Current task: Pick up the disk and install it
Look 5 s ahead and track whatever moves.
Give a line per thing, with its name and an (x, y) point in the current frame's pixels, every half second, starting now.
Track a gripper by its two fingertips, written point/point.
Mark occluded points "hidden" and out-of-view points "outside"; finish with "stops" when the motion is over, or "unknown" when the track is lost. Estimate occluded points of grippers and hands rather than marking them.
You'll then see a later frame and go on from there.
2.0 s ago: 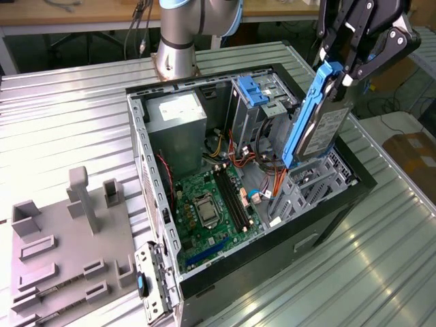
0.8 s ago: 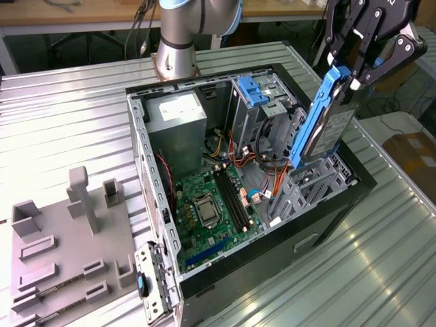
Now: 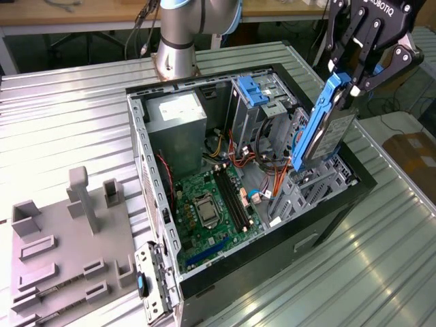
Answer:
hard disk in blue caddy: (330, 122) (328, 126) (327, 131) (326, 135) (325, 138) (325, 140) (324, 143) (324, 145) (324, 145) (323, 147) (321, 151)
gripper: (312, 89)/(325, 100) (311, 93)/(324, 104) (311, 98)/(324, 109) (310, 102)/(323, 113) (310, 104)/(322, 115) (309, 106)/(321, 118) (307, 110)/(319, 121) (307, 110)/(320, 121) (307, 110)/(320, 121) (306, 112)/(319, 123) (304, 116)/(316, 127)

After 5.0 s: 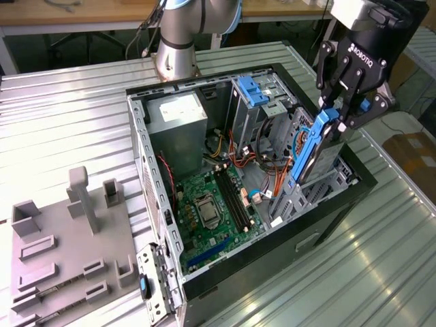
hard disk in blue caddy: (321, 151) (320, 153) (319, 154) (319, 154) (312, 168) (300, 190) stops
gripper: (304, 116)/(316, 127) (303, 119)/(314, 130) (302, 119)/(314, 130) (302, 119)/(314, 130) (302, 119)/(314, 130) (301, 118)/(316, 132) (301, 118)/(316, 132) (302, 115)/(317, 129) (302, 115)/(317, 129) (306, 119)/(312, 125) (307, 126)/(307, 127)

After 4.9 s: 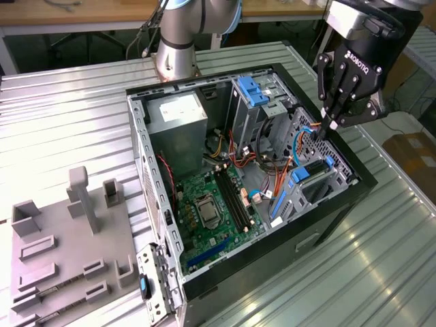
gripper: (307, 125)/(307, 126) (306, 127)/(307, 127) (306, 127)/(307, 127) (306, 127)/(306, 128) (309, 126)/(309, 126) (314, 124)/(314, 125) (311, 119)/(321, 128) (309, 114)/(329, 131) (308, 114)/(330, 130) stops

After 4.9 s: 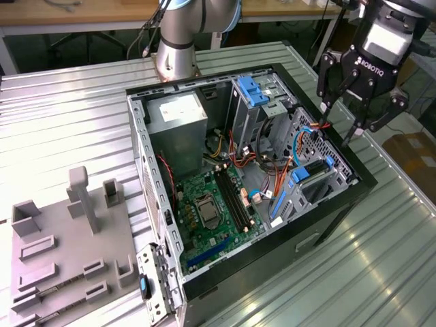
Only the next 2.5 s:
gripper: (307, 115)/(332, 127) (306, 116)/(332, 126) (306, 117)/(332, 125) (306, 117)/(332, 123) (305, 117)/(331, 122) (310, 113)/(335, 118)

